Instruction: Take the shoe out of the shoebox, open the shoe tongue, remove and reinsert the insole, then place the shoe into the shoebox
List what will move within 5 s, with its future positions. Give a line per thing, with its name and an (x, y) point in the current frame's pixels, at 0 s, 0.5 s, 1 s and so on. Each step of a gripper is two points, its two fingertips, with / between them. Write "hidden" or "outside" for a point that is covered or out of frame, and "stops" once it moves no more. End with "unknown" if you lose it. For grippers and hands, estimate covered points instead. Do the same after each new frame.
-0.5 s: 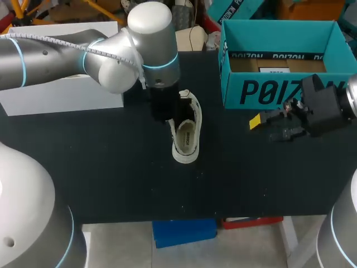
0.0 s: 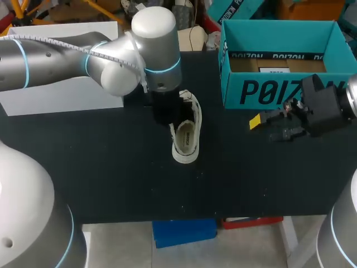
black and cream sneaker: (184, 126) (186, 115) (188, 105) (173, 88) (133, 62) (93, 36) (85, 39) (70, 42) (60, 40) (65, 45) (69, 52)
robot's left gripper: (176, 127)/(170, 127) (176, 126)/(175, 126) (179, 113)/(178, 113) (176, 89)/(175, 89) (141, 54)/(141, 55) (93, 44)/(93, 45) (86, 44)/(86, 45) (74, 45)/(74, 45) (63, 42)/(63, 43) (68, 47)/(68, 48) (72, 55)/(73, 56)

